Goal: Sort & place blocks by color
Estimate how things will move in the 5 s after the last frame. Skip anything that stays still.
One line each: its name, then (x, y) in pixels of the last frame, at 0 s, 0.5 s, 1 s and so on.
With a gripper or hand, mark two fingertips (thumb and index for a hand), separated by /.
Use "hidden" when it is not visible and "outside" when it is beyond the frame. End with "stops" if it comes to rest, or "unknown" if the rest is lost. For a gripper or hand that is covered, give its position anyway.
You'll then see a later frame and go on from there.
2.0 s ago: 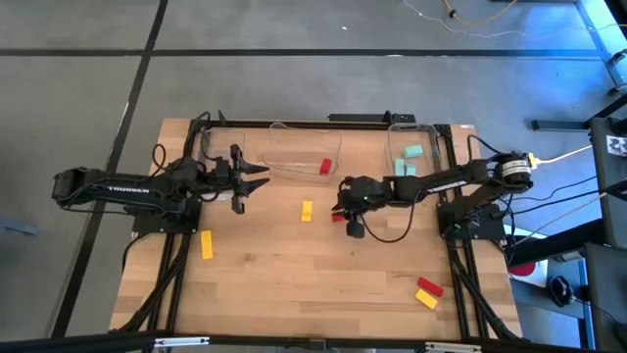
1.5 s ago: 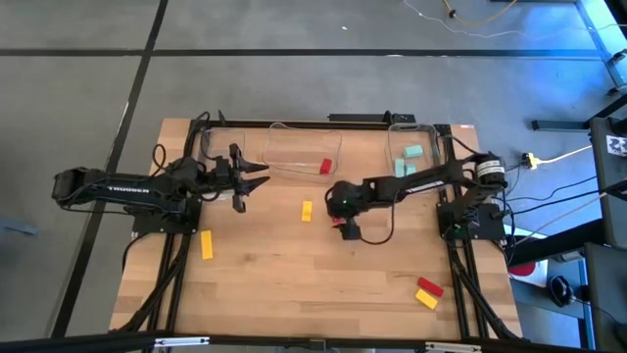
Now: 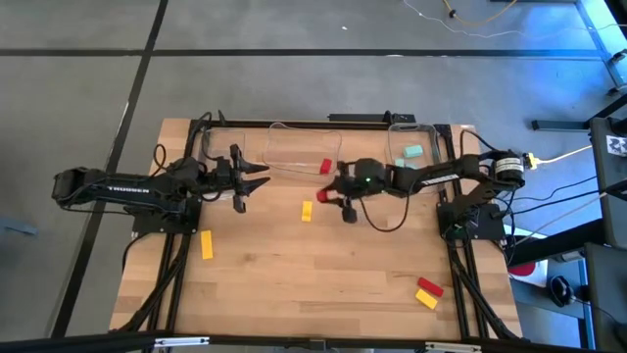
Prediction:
small red block: (322, 196) (316, 181) (311, 167) (308, 151) (310, 160) (309, 164) stops
robot's right gripper: (321, 203)/(320, 195) (310, 182)/(310, 173) (308, 173)/(309, 164) (303, 155)/(307, 149) (304, 159)/(311, 148) (320, 165)/(327, 151) (351, 182)/(353, 166) (352, 183)/(353, 166) (357, 212)/(356, 199) (413, 268)/(422, 258) (420, 285)/(432, 277)

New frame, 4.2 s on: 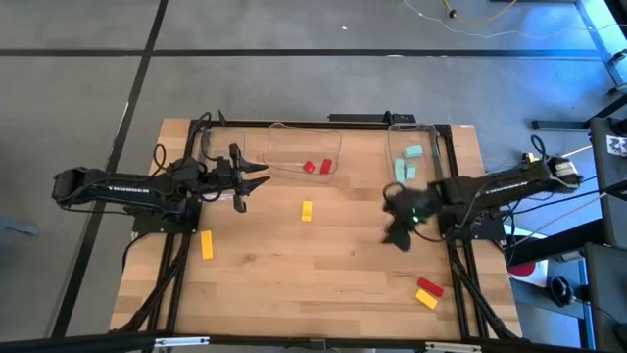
long red block: (430, 286) (430, 286) (430, 288) (430, 289) hidden hidden (327, 175) (326, 166) (325, 158) (321, 153) (312, 155)
robot's right gripper: (381, 243)/(384, 232) (421, 279)/(431, 270) (417, 290)/(429, 281) (420, 287)/(432, 278) (414, 266)/(417, 261) (340, 226)/(341, 219) (326, 174)/(326, 166) (325, 171)/(325, 164) (317, 149)/(321, 144) (315, 153)/(322, 144) (323, 154)/(330, 142)

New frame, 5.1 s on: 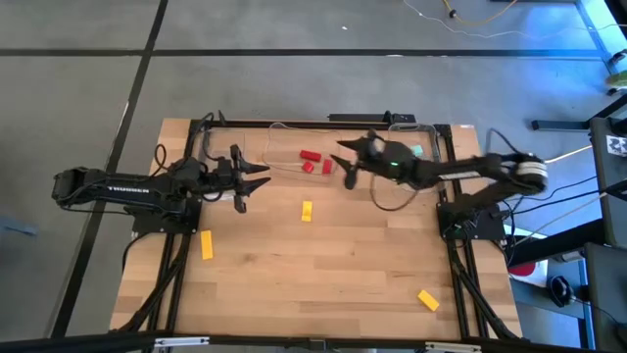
yellow arch block: (307, 211) (307, 211) (307, 211) (307, 211) (307, 211) (307, 211) (307, 211) hidden hidden (307, 189) (284, 168)
robot's left gripper: (269, 169)/(271, 177) (269, 167)/(270, 176) (270, 167)/(271, 175) (294, 185)/(297, 193) (303, 206)/(309, 213) (311, 218)/(314, 228) (309, 214)/(308, 224) (308, 215)/(308, 225) (308, 217)/(308, 220) (309, 196)/(310, 198) (284, 175)/(284, 176)
robot's right gripper: (330, 155)/(336, 142) (359, 173)/(360, 157) (359, 169)/(360, 153) stops

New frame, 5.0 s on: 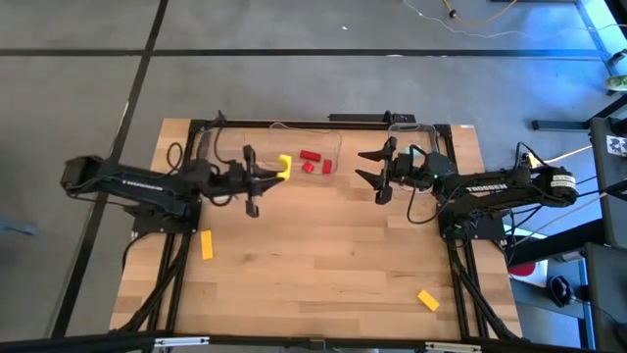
yellow arch block: (284, 168) hidden hidden hidden hidden hidden hidden (226, 167) stops
robot's left gripper: (284, 175)/(284, 176) (276, 158)/(276, 159) (231, 152)/(233, 153) (227, 164)/(228, 165) (225, 163)/(230, 164) (226, 161)/(232, 163) (251, 151)/(256, 156) (267, 167)/(270, 175) (260, 154)/(265, 161) (263, 159)/(268, 167) (263, 159)/(270, 171)

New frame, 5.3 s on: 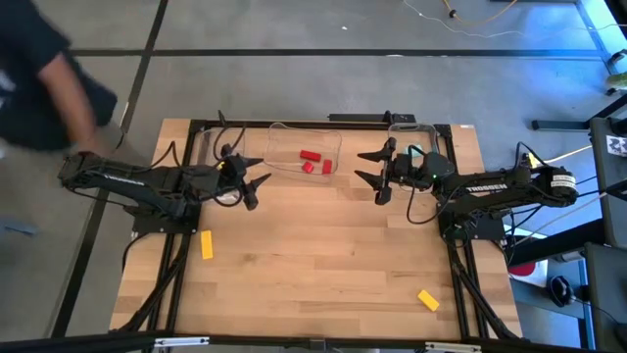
long yellow block: (207, 244) (207, 244) (207, 244) (207, 244) (207, 244) (207, 244) (207, 244) (218, 237) (248, 218) (277, 199) (285, 181)
hand on the right: (84, 162)/(101, 166) (30, 306)/(50, 305) (96, 297)/(116, 284) outside outside outside outside outside outside outside outside
robot's left gripper: (264, 160)/(271, 173) (264, 167)/(270, 181) (265, 220)/(259, 234) (268, 226)/(260, 237) (245, 236)/(235, 247) (212, 247)/(200, 255) (212, 251)/(199, 258) (213, 246)/(201, 253) (229, 249)/(223, 254) (297, 227)/(294, 234) (282, 173)/(283, 181)

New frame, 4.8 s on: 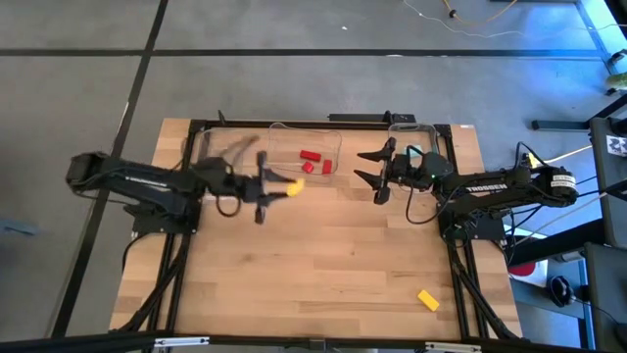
long yellow block: (295, 187) (271, 173) (267, 163) (258, 146) hidden hidden hidden hidden (236, 155) stops
robot's left gripper: (297, 187)/(296, 196) (270, 169)/(272, 177) (268, 167)/(270, 175) (258, 145)/(262, 151) (227, 137)/(233, 140) (225, 147)/(231, 150) (224, 148)/(231, 152) (224, 147)/(232, 151) (227, 143)/(237, 149) (266, 152)/(270, 164) (258, 164)/(259, 177)

